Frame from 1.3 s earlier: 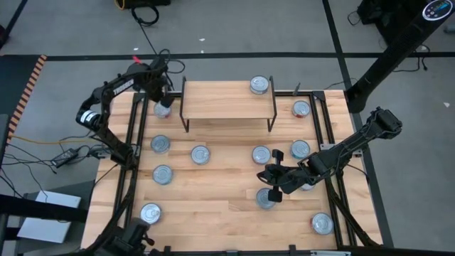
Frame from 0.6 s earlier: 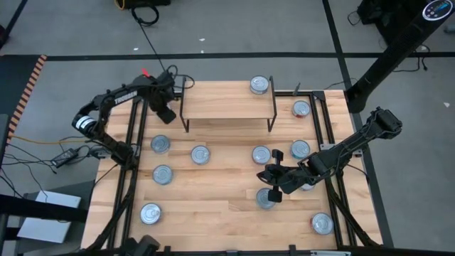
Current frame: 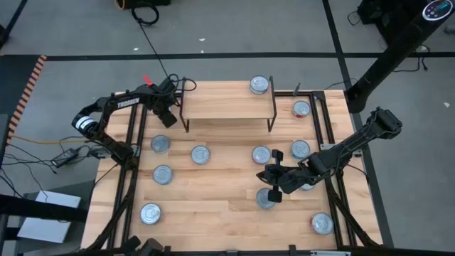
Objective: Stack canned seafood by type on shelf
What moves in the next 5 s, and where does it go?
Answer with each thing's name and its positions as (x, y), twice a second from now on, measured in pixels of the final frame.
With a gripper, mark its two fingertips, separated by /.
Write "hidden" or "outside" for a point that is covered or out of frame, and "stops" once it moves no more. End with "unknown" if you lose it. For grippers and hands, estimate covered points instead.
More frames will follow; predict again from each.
red-labeled seafood can: hidden hidden hidden hidden hidden hidden (154, 99) (164, 92) (175, 117) (178, 121) (177, 121)
robot's left gripper: (162, 113)/(165, 116) (162, 113)/(164, 117) (161, 114)/(163, 118) (162, 116)/(164, 120) (163, 119)/(163, 119) (158, 116)/(158, 116) (154, 103)/(154, 103) (153, 94)/(153, 94) (167, 94)/(167, 94) (165, 99)/(165, 99) (169, 120)/(170, 121)

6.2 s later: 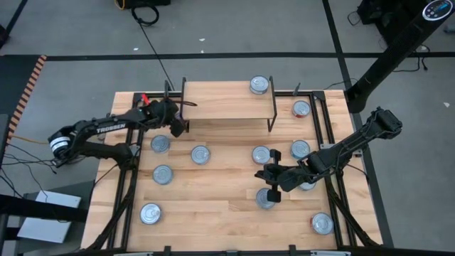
red-labeled seafood can: hidden hidden hidden hidden (165, 90) (189, 82) (213, 78) (227, 85) (228, 89) stops
robot's left gripper: (171, 113)/(179, 121) (173, 114)/(181, 122) (171, 122)/(175, 127) (167, 118)/(171, 122) (154, 95)/(159, 100) (172, 79)/(176, 84) (201, 76)/(204, 82) (214, 81)/(215, 87) (215, 84)/(216, 91) stops

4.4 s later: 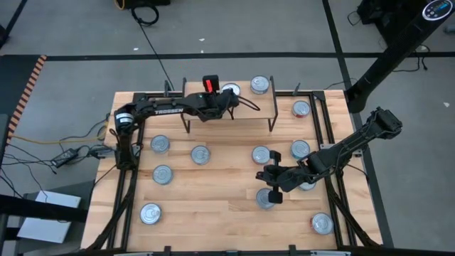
robot's left gripper: (214, 85)/(215, 94) (212, 84)/(216, 92) (211, 103)/(214, 108) (209, 117)/(211, 122) (208, 116)/(209, 118) (208, 115)/(208, 117) (206, 119)/(207, 121) (207, 126)/(208, 128) (210, 142)/(210, 144) (209, 138)/(210, 139) (210, 129)/(210, 129)
robot's right gripper: (257, 179)/(257, 178) (255, 174)/(255, 174) (242, 138)/(242, 138) (238, 107)/(238, 107) (236, 100)/(236, 99) (235, 97)/(235, 97) (234, 95)/(235, 95) (242, 125)/(242, 125) (264, 164)/(265, 164) stops

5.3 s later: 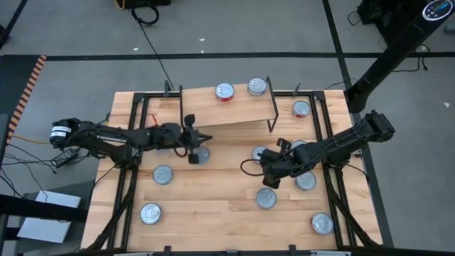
blue-labeled seafood can: (300, 149) (300, 149) (300, 149) (300, 149) (300, 149) (300, 149) hidden hidden (261, 172) (246, 181) (246, 181)
robot's left gripper: (212, 138)/(212, 138) (203, 128)/(203, 128) (202, 120)/(202, 120) (205, 125)/(205, 125) (214, 162)/(214, 162) (212, 169)/(212, 169) stops
robot's right gripper: (267, 163)/(267, 163) (267, 163)/(267, 162) (265, 150)/(266, 149) (266, 146)/(267, 145) (284, 161)/(286, 160) (293, 158)/(297, 154) (294, 157)/(297, 154) (283, 161)/(283, 161) (263, 176)/(263, 176) (247, 183)/(247, 183) (249, 184)/(250, 183)

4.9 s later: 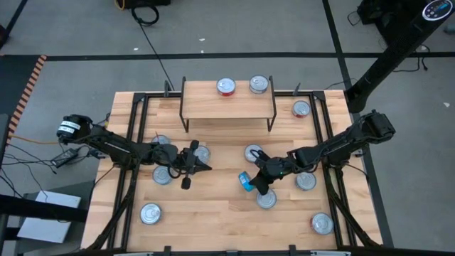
blue-labeled seafood can: (247, 181) (245, 178) (244, 175) (244, 176) (240, 176) (237, 178) (233, 180) (233, 180) (232, 178) stops
robot's left gripper: (211, 169)/(211, 170) (211, 169)/(211, 170) (212, 168)/(211, 170) (214, 173)/(214, 173) (220, 176)/(220, 177) (223, 175)/(222, 178) (228, 174)/(227, 174) (230, 164)/(230, 164) (230, 167)/(230, 167) (230, 168)/(230, 168) (231, 173)/(231, 173)
robot's right gripper: (250, 184)/(250, 183) (249, 182)/(250, 181) (249, 182)/(251, 179) (252, 178)/(253, 174) (246, 176)/(246, 175) (243, 171)/(243, 171) (245, 184)/(245, 183) (240, 189)/(240, 188) (236, 188)/(236, 188) (233, 183)/(233, 182) (230, 179)/(230, 179)

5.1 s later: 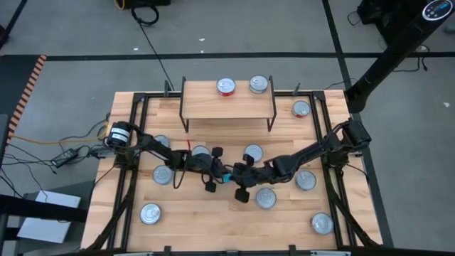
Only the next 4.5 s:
robot's left gripper: (231, 174)/(231, 174) (230, 172)/(230, 172) (218, 171)/(218, 173) (220, 171)/(221, 181) (223, 168)/(225, 180) (225, 168)/(228, 180) stops

